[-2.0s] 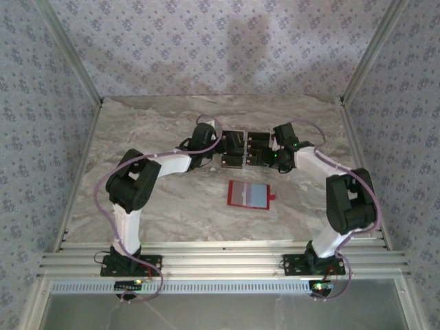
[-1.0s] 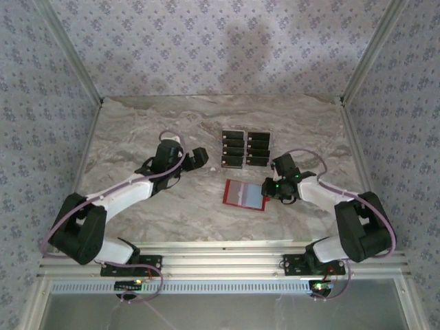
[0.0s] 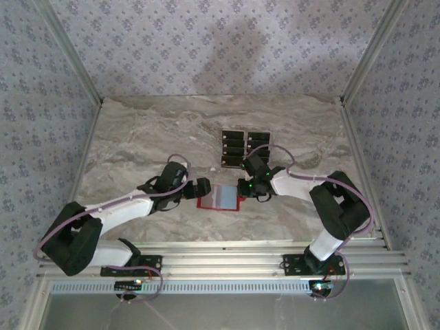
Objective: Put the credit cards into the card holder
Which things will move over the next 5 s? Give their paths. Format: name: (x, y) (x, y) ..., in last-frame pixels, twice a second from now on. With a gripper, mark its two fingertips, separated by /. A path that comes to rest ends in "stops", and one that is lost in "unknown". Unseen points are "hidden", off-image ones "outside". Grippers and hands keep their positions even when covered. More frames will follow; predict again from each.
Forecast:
black credit card: (232, 162) (232, 162) (232, 162) (232, 162) (232, 160) (232, 160) (232, 159) (232, 159) (232, 159) (231, 158) (228, 154)
robot's left gripper: (187, 190)/(208, 185) (192, 190)/(213, 187) (181, 182)/(203, 177) (175, 178)/(197, 171) (172, 177)/(193, 169) (172, 178)/(193, 171) stops
robot's right gripper: (240, 192)/(243, 192) (242, 185)/(254, 186) (250, 152)/(263, 151) (239, 161)/(249, 154) (229, 163)/(237, 155) (230, 162)/(237, 154) (229, 159)/(236, 151) (230, 161)/(236, 154) (232, 159)/(234, 158) (232, 158)/(233, 158) (228, 153)/(229, 153)

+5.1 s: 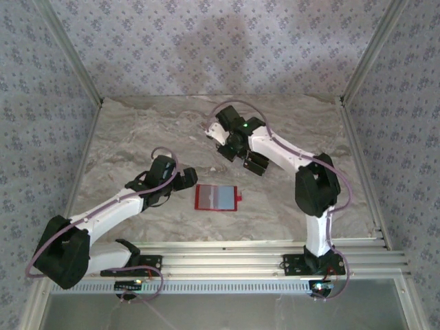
black credit card: (227, 153) (225, 167) (224, 175) (222, 183) (220, 191) (222, 193) (223, 195) (223, 195) (221, 192) (218, 193) (217, 194)
robot's left gripper: (171, 181)/(192, 175) (177, 186)/(201, 189) (177, 191)/(200, 195) (175, 191)/(199, 195) (171, 193)/(195, 198) (178, 186)/(202, 192) (177, 191)/(200, 197) (176, 192)/(199, 199) (174, 192)/(198, 198) (173, 192)/(196, 198) (171, 191)/(194, 197)
robot's right gripper: (226, 150)/(227, 150) (229, 166)/(229, 166) (232, 190)/(232, 190) (224, 190)/(225, 191) (223, 191)/(223, 192) (226, 195)/(226, 195) (227, 196)/(228, 196) (227, 195)/(227, 195) (224, 192)/(225, 192) (221, 194)/(221, 194) (221, 193)/(221, 194)

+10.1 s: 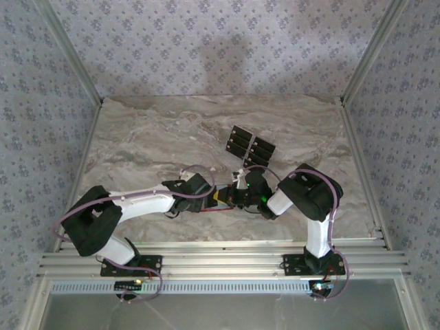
black credit card: (210, 197) (210, 197) (210, 197) (210, 197) (208, 197) (203, 197) stops
robot's left gripper: (170, 195)/(193, 200) (170, 195)/(193, 200) (163, 191)/(188, 193) (160, 194)/(184, 195) (159, 197)/(184, 198) (160, 198)/(185, 199) (159, 197)/(183, 198) (155, 194)/(179, 195) stops
robot's right gripper: (215, 197)/(215, 197) (211, 192)/(218, 196) (214, 188)/(221, 189) (218, 194)/(219, 194) (217, 198)/(217, 198) (211, 198)/(211, 198) (204, 196)/(204, 196) (209, 194)/(210, 194) (209, 194)/(210, 194) (209, 198)/(209, 198) (205, 198)/(205, 198)

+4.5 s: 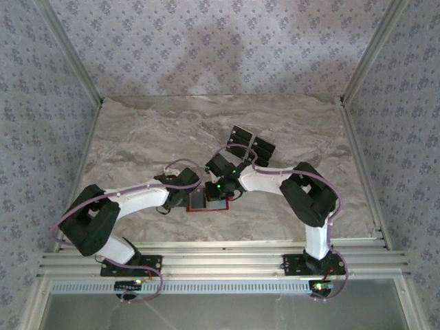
robot's left gripper: (154, 195)/(179, 196) (154, 195)/(179, 196) (154, 194)/(179, 195) (157, 193)/(182, 194) (159, 194)/(183, 195) (160, 194)/(184, 195) (161, 194)/(185, 195) (157, 194)/(181, 194) (156, 191)/(181, 192) (160, 191)/(185, 192) (162, 191)/(187, 191)
robot's right gripper: (209, 198)/(209, 198) (204, 198)/(205, 198) (212, 199)/(213, 198) (213, 199)/(214, 199) (212, 199)/(213, 199) (210, 200)/(210, 199) (206, 201)/(206, 200) (204, 199)/(206, 199) (212, 203)/(217, 202) (216, 195)/(223, 194) (214, 193)/(223, 192)

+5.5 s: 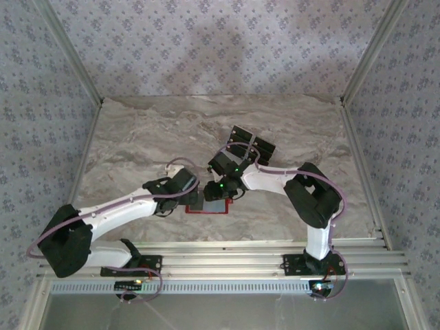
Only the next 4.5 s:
robot's left gripper: (165, 191)/(190, 191) (173, 198)/(197, 200) (181, 201)/(204, 204) (181, 202)/(204, 206) (180, 202)/(204, 206) (180, 202)/(203, 205) (180, 202)/(203, 205) (178, 199)/(202, 202) (173, 197)/(198, 198) (173, 197)/(197, 199)
robot's right gripper: (208, 198)/(217, 196) (207, 197)/(216, 196) (206, 197)/(215, 196) (206, 197)/(215, 196) (208, 196)/(218, 196) (208, 196)/(217, 196) (206, 196)/(215, 196) (203, 195)/(213, 196) (199, 192)/(208, 193) (193, 189)/(202, 190)

